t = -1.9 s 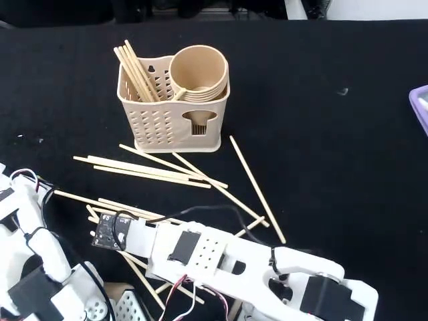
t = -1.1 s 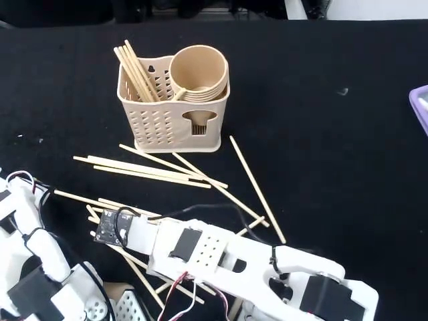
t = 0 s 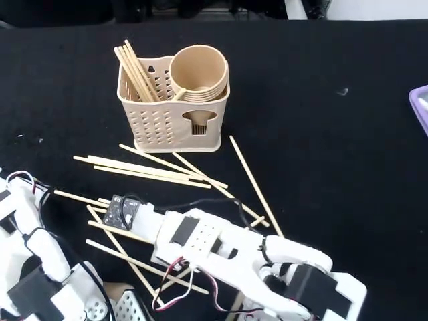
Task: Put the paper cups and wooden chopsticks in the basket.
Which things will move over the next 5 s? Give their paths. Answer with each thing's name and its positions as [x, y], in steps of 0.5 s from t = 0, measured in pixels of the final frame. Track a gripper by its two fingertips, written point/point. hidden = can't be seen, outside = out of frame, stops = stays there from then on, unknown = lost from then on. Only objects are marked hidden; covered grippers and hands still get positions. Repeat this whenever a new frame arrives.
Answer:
wooden chopstick: [152, 241] [152, 241] [152, 241] [153, 241] [154, 242] [152, 242] [152, 218] [152, 158] [147, 106] [143, 54] [142, 50]
wooden chopstick: hidden hidden hidden hidden hidden hidden hidden [153, 155] [149, 104] [145, 53] [142, 51]
right gripper: [173, 252]/[179, 237] [172, 251]/[178, 236] [171, 249]/[177, 236] [169, 250]/[176, 236] [167, 251]/[174, 238] [168, 251]/[172, 242] [172, 230]/[175, 223] [174, 174]/[179, 167] [156, 107]/[163, 102] [138, 40]/[148, 36] [137, 33]/[153, 27]

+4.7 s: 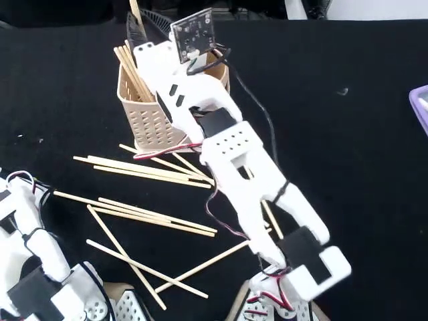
wooden chopstick: [141, 33] [143, 61] [145, 88] stops
wooden chopstick: [143, 32] [141, 63] [139, 94] stops
wooden chopstick: [213, 260] [213, 260] [213, 260] [213, 260] [214, 261] [216, 263] [216, 262] [215, 261] [205, 233] [204, 207] [237, 187]
right gripper: [131, 13]/[142, 9] [141, 46]/[160, 39] [151, 79]/[179, 68] [219, 254]/[227, 232] [222, 261]/[225, 240] [221, 259]/[224, 241] [220, 258]/[223, 242] [214, 263]/[216, 254] [208, 237]/[210, 231] [208, 214]/[212, 208] [239, 195]/[244, 190]

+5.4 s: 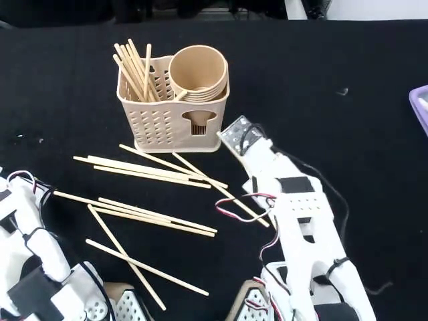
wooden chopstick: [257, 179] [265, 172] [259, 177] [259, 179] [259, 180] [259, 181] [261, 183] [277, 158] [264, 164] [259, 167] [259, 167]
wooden chopstick: [257, 190] [257, 190] [257, 190] [257, 190] [257, 190] [257, 190] [260, 190] [276, 164] hidden [276, 165] [276, 165]
right gripper: [258, 187]/[263, 183] [264, 177]/[270, 175] [256, 179]/[263, 176] [252, 173]/[267, 168] [248, 175]/[267, 167] [246, 181]/[262, 174] [252, 179]/[260, 174] [274, 166]/[282, 162] [256, 112]/[262, 110] [280, 167]/[304, 165] [256, 170]/[280, 162]

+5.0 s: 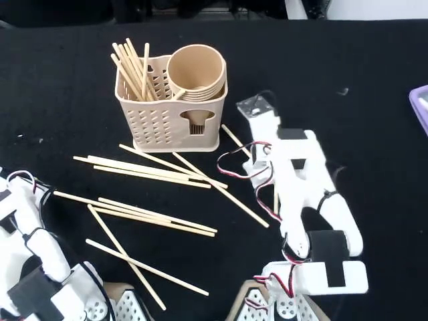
wooden chopstick: [259, 167] [262, 165] [266, 151] [242, 105] [218, 60] [163, 19] [124, 38] [128, 45] [147, 86] [159, 111] [159, 111]
wooden chopstick: [276, 165] [276, 164] [269, 152] [245, 106] [221, 60] [168, 19] [126, 37] [130, 45] [150, 87] [163, 112] [163, 112]
wooden chopstick: [147, 268] [147, 268] [147, 268] [147, 268] [147, 268] [147, 268] [147, 268] [147, 268] [147, 268] [143, 268] [132, 267]
left gripper: [33, 200]/[40, 193] [33, 200]/[40, 193] [33, 200]/[40, 193] [33, 200]/[40, 193] [33, 200]/[40, 193] [33, 200]/[40, 193] [33, 200]/[40, 193] [33, 200]/[40, 193] [33, 200]/[40, 193] [29, 205]/[35, 198] [17, 216]/[23, 209]
right gripper: [256, 170]/[280, 162] [261, 169]/[278, 162] [264, 158]/[272, 154] [236, 125]/[246, 121] [208, 91]/[220, 88] [156, 59]/[173, 54] [117, 37]/[129, 33] [125, 52]/[134, 47] [146, 141]/[162, 126] [156, 208]/[173, 190] [147, 242]/[157, 229]

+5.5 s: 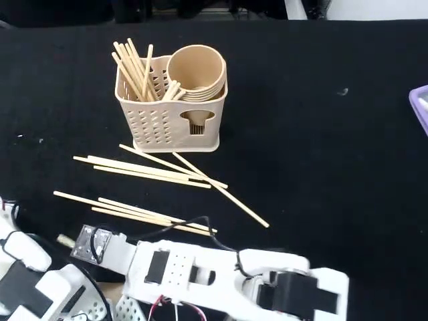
wooden chopstick: [144, 89] [144, 89] [144, 89] [144, 89] [144, 89] [147, 92] [149, 96] stops
wooden chopstick: [120, 265] [124, 186] [128, 106] [132, 27] [134, 33] [136, 41] hidden hidden [165, 116] stops
wooden chopstick: [120, 262] [125, 184] [130, 105] [135, 27] [136, 33] [138, 41] hidden hidden [169, 117] stops
wooden chopstick: [112, 207] [117, 207] [121, 207] [126, 207] stops
left gripper: [5, 227]/[11, 221] [20, 215]/[26, 208] [35, 202]/[41, 196] [49, 189]/[56, 184] stops
right gripper: [139, 276]/[142, 269] [136, 201]/[142, 195] [132, 126]/[142, 121] [129, 51]/[142, 47] [131, 50]/[142, 46] [134, 52]/[145, 46] [134, 42]/[157, 30] [139, 31]/[160, 18] [174, 177]/[195, 165] [173, 234]/[182, 215] [175, 231]/[181, 219]

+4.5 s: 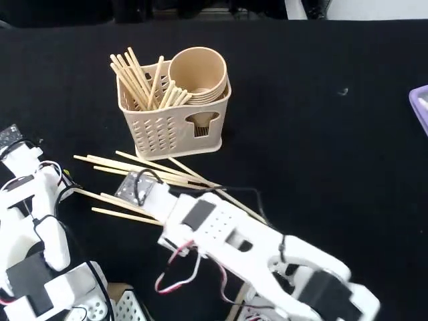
wooden chopstick: [158, 213] [158, 212] [163, 203] [163, 191] [131, 123] [123, 78] [124, 61] [137, 88] [142, 98] stops
wooden chopstick: [153, 222] [155, 218] [160, 206] [160, 192] [123, 122] [116, 78] [118, 61] [131, 86] [136, 96] stops
right gripper: [173, 234]/[182, 215] [175, 231]/[181, 219] [181, 221]/[185, 215] [185, 212]/[189, 207] [146, 147]/[155, 136] [127, 98]/[138, 89] [119, 71]/[133, 60] [129, 77]/[147, 59] [173, 131]/[194, 114] [199, 201]/[217, 186] [198, 209]/[214, 193]

